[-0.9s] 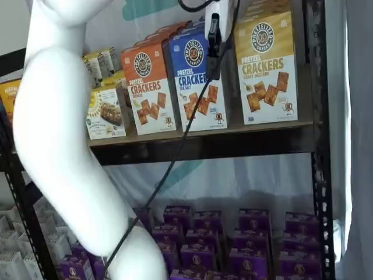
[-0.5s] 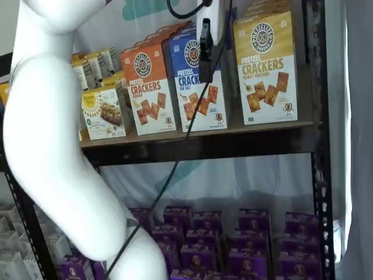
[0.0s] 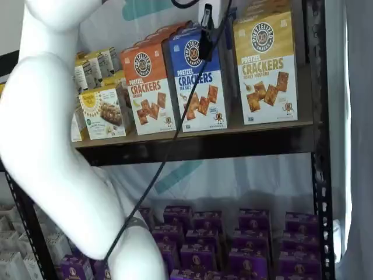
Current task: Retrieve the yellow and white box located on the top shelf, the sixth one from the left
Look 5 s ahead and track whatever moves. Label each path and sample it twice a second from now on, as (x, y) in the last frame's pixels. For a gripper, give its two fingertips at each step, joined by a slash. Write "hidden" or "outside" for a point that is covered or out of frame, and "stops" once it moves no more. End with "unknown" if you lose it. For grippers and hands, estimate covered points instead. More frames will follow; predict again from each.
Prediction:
gripper: (206, 57)/(215, 33) (210, 42)/(219, 9) (229, 35)/(236, 1) (241, 35)/(246, 2) (247, 37)/(250, 9) (254, 45)/(256, 19) (258, 47)/(259, 26) (258, 48)/(259, 30) (259, 46)/(260, 29) stops

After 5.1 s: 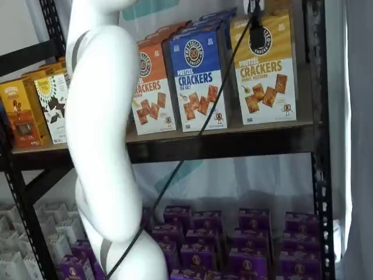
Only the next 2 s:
yellow and white cracker box: (264, 69) (260, 62) (255, 66) (240, 81) (226, 96)
gripper: (258, 44)/(259, 31) (254, 37)/(254, 24) (246, 38)/(248, 24) (234, 51)/(236, 37) (215, 69)/(219, 56)

